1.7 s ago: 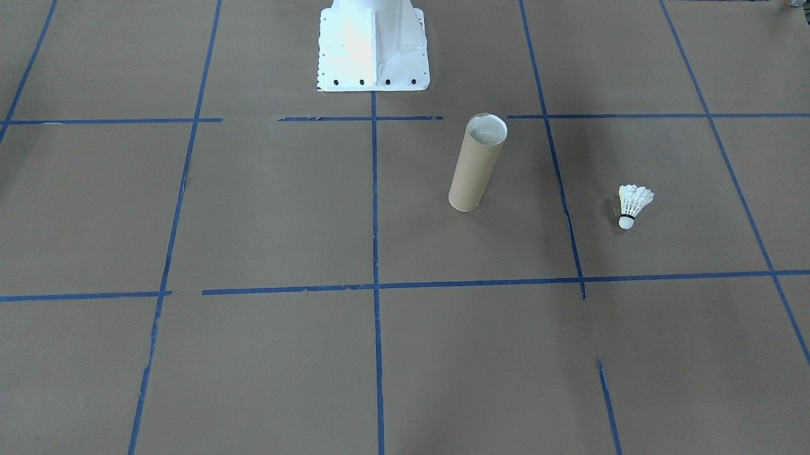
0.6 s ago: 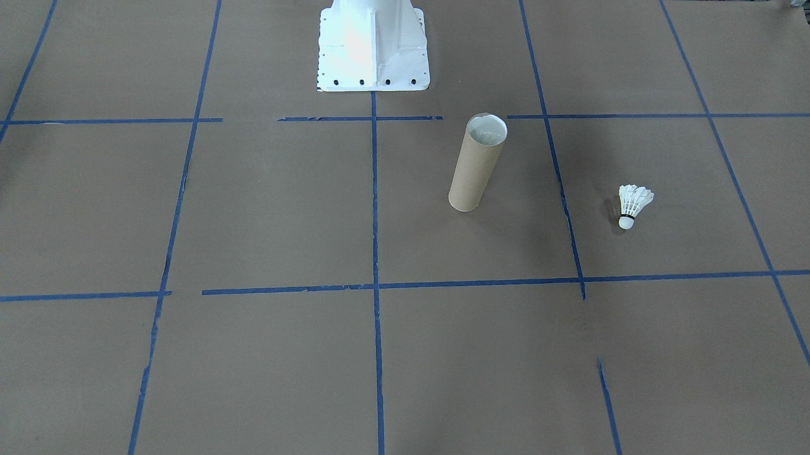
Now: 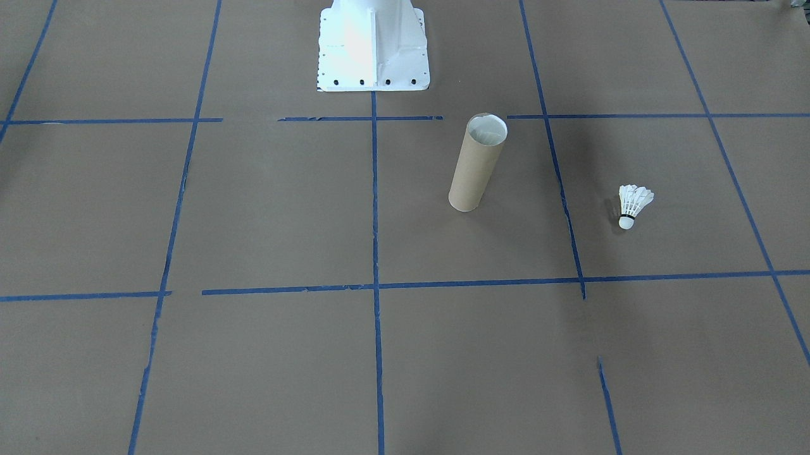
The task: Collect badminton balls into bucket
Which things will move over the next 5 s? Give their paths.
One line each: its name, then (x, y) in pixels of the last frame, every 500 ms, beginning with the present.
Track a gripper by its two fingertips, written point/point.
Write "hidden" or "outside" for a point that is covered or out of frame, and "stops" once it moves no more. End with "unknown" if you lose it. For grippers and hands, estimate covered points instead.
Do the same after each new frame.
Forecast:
white feather shuttlecock: (633, 203) (633, 203) (633, 203) (633, 203) (632, 203) (627, 198) (623, 193) (618, 188) (623, 178) (629, 168) (626, 155)
black robot gripper: outside outside (701, 182)/(716, 180) (659, 186)/(667, 185) (641, 182)/(650, 194) (635, 182)/(643, 190) (628, 183)/(635, 186) (621, 183)/(628, 182) (621, 173)/(628, 171) (621, 163)/(629, 160) (612, 151)/(621, 147)

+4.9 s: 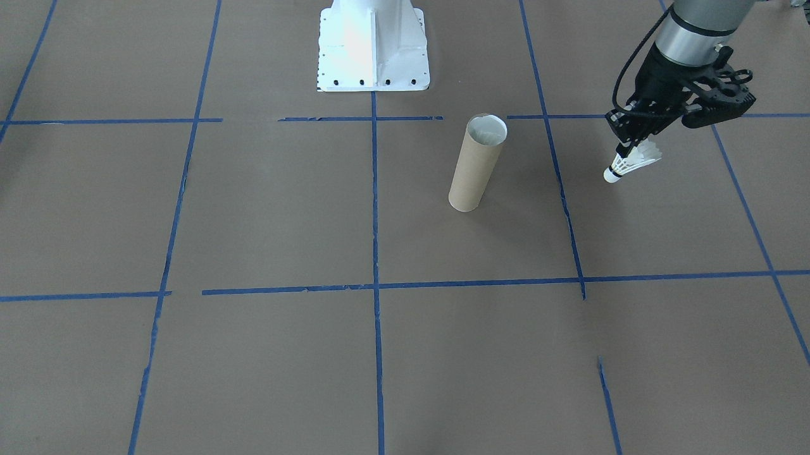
white feather shuttlecock: (634, 159) (594, 136) (554, 113) (523, 104) (504, 109) (496, 117) (490, 126) (486, 133) stops
black robot gripper: (620, 155)/(629, 152) (578, 135)/(588, 131) (537, 114)/(547, 110) (506, 107)/(516, 101) (486, 114)/(497, 106) (493, 122)/(523, 114) (508, 131)/(559, 123) (518, 138)/(585, 129) outside outside outside

